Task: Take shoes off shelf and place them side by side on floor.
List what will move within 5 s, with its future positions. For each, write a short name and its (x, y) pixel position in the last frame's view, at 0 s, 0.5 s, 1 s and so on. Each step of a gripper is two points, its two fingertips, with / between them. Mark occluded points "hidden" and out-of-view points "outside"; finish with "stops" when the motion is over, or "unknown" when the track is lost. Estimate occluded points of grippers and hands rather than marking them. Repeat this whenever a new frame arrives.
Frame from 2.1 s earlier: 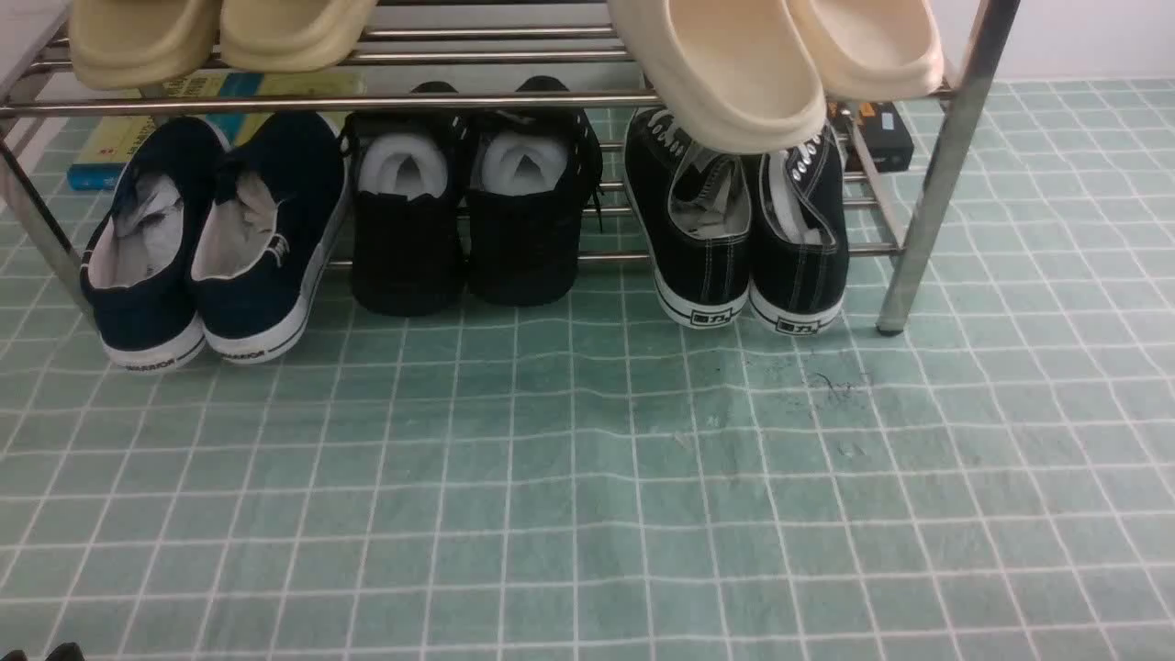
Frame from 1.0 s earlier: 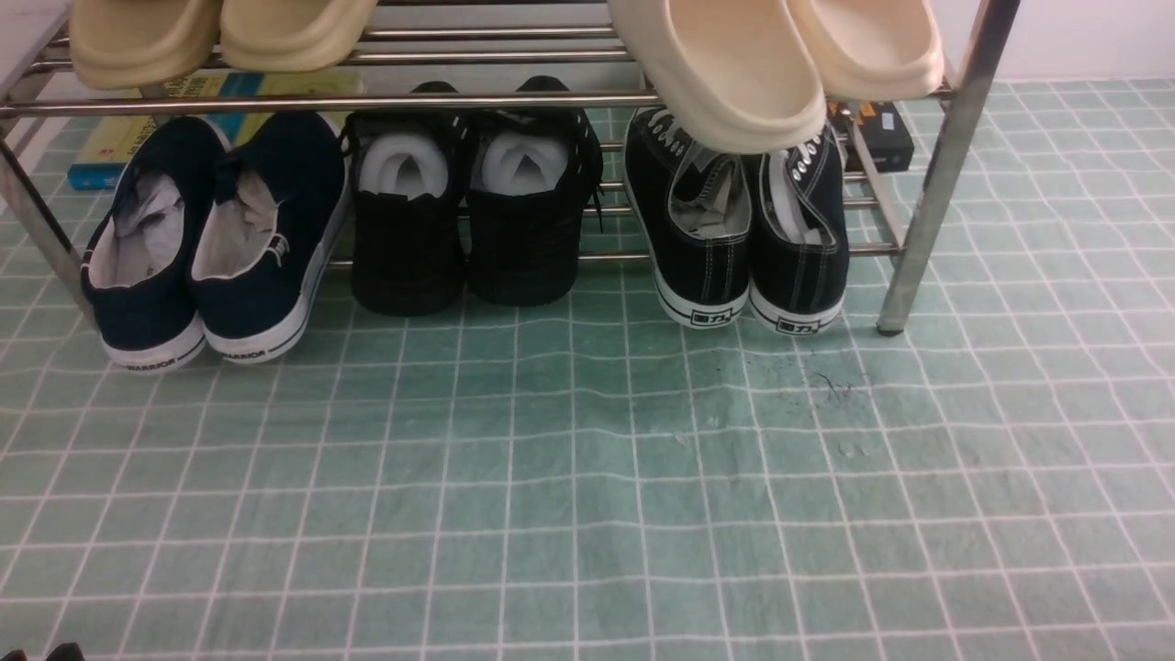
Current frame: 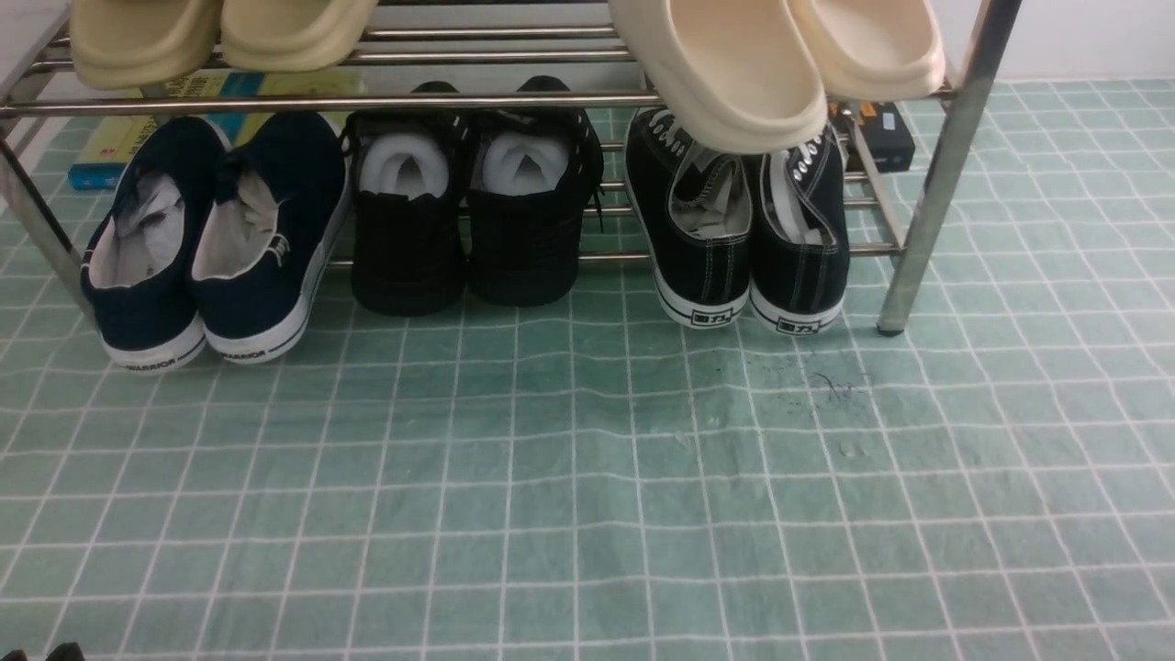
cream slipper: (718, 53) (718, 53) (718, 53) (718, 52) (718, 45) (701, 36) (684, 36) (698, 46) stops
robot's right gripper: outside (1098, 585)/(1100, 585) (860, 440)/(862, 440) (651, 285)/(682, 272) (629, 246)/(680, 216) (632, 242)/(684, 216) (638, 224)/(696, 201) (649, 264)/(711, 235) (630, 321)/(681, 273) (619, 286)/(683, 226) (663, 280)/(712, 240)

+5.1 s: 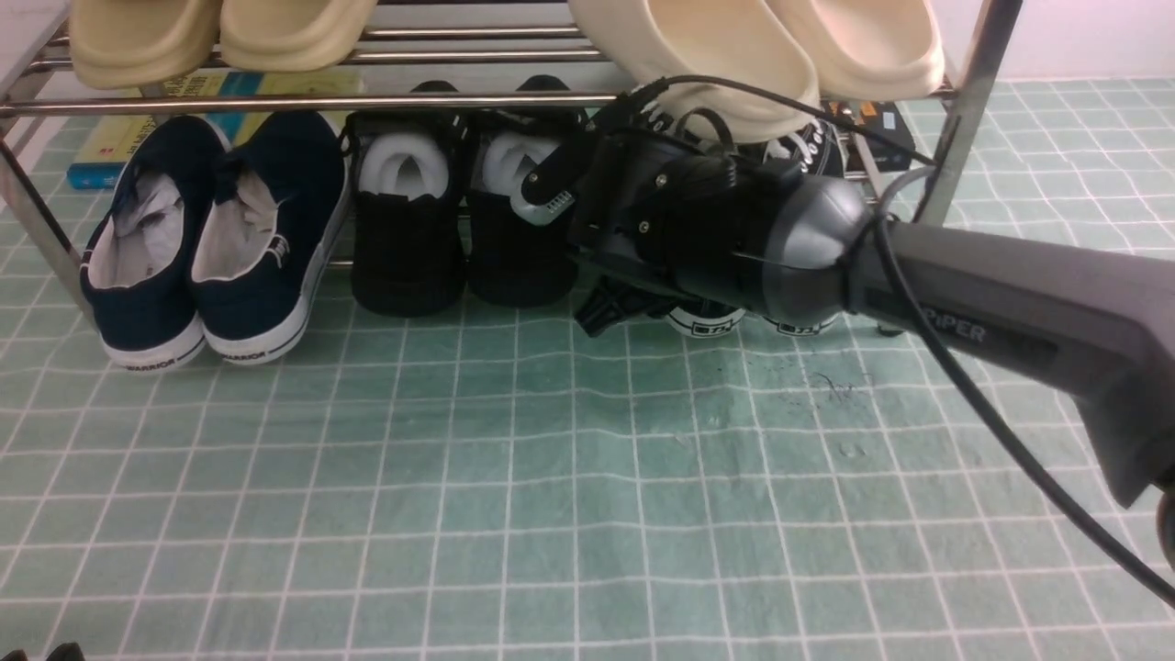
black canvas sneaker with white laces: (694, 213) (706, 260) (717, 306) (767, 394) (749, 436) (728, 462) (705, 461) (700, 467) (695, 474) stops
robot's right gripper: (668, 276)/(696, 253) (666, 313)/(669, 311) (702, 329)/(705, 327) (785, 462)/(788, 460) (745, 501)/(749, 499) (720, 490)/(725, 488) (667, 503)/(672, 501) (660, 513)/(668, 509) (622, 507)/(683, 472) (746, 290)/(748, 289) (717, 251)/(766, 222)

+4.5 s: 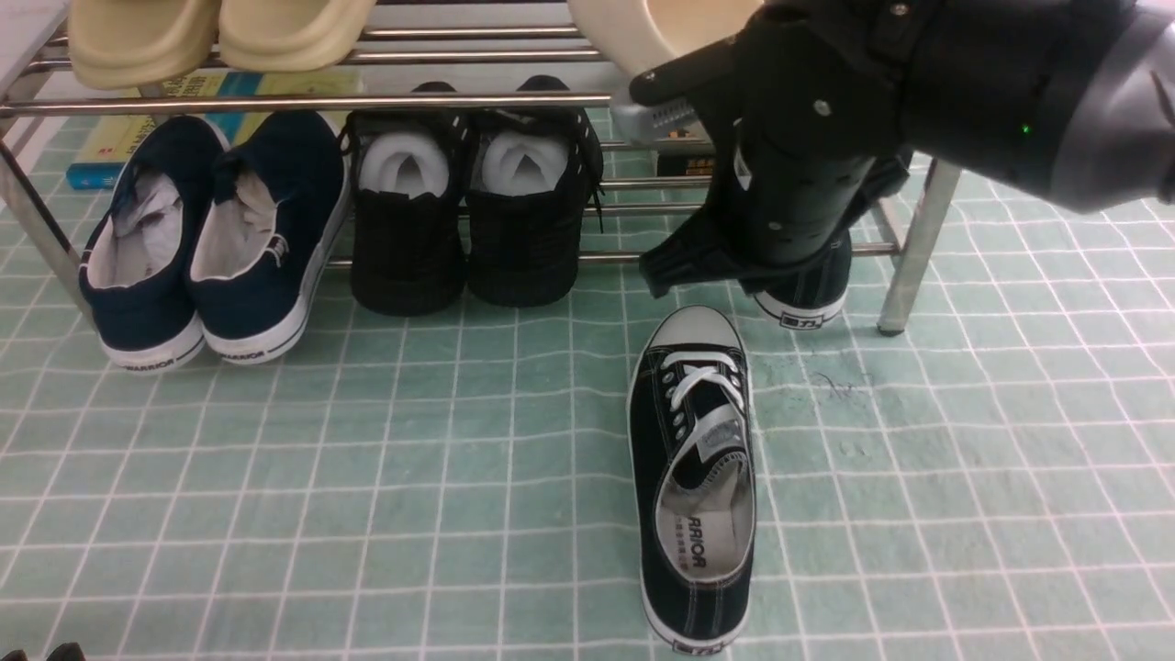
cream slipper: (698, 46) (698, 46) (698, 46) (698, 46) (698, 46) (695, 44) (693, 41) (691, 38) (690, 33) (686, 30) (675, 31)
robot's right gripper: (746, 280)/(749, 279) (718, 253)/(768, 223) (734, 235)/(784, 204) (789, 248)/(803, 239) (822, 321)/(822, 321) (805, 260)/(805, 260) (811, 241)/(815, 239) (775, 244)/(820, 224) (711, 245)/(764, 219) (747, 231)/(749, 230) (784, 209)/(787, 207)

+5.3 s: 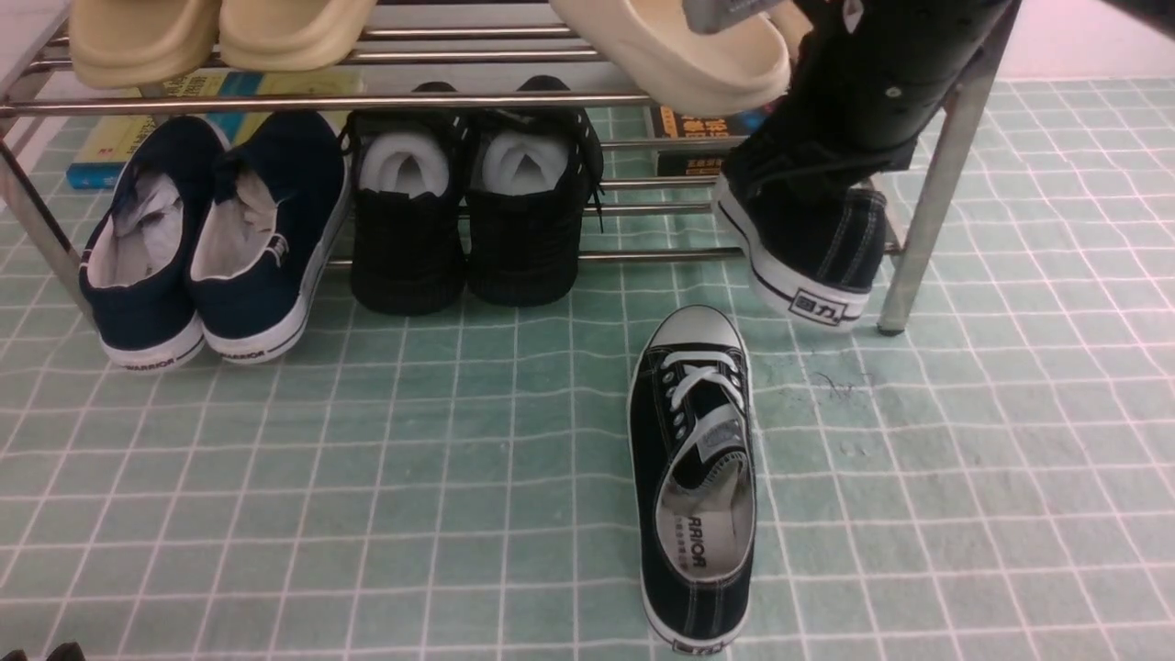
black canvas sneaker with white laces: (804, 226) (891, 313) (923, 359) (914, 351) (893, 327) (858, 334) (828, 377) (822, 426) (826, 458) stops
robot's right gripper: (809, 191)/(812, 189) (899, 214)/(903, 212) (918, 295)/(923, 292) (918, 306)/(922, 303) (897, 234)/(901, 231) (847, 270)/(851, 267) (791, 353)/(795, 351) (790, 496)/(794, 492) (777, 530)/(796, 518) (825, 410)/(856, 391) (1140, 477)/(1141, 477)

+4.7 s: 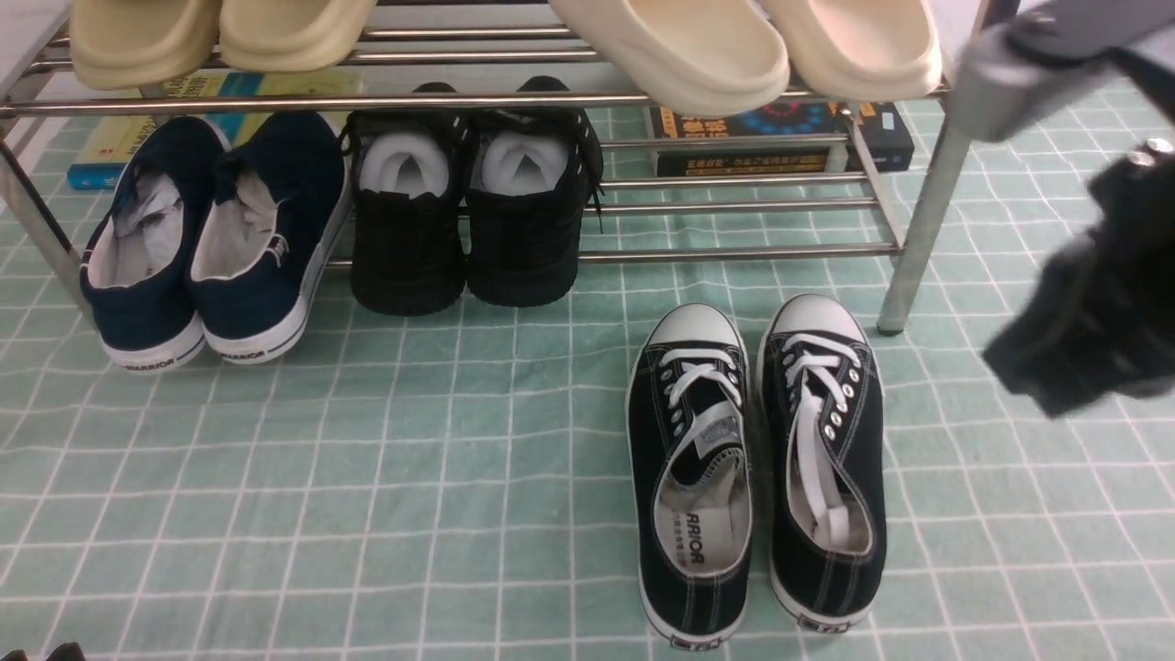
robot's right gripper: (997, 372)/(1001, 369) (1084, 529)/(1084, 529) (1057, 547)/(1059, 546) (1057, 550)/(1059, 548) outside outside outside outside stops

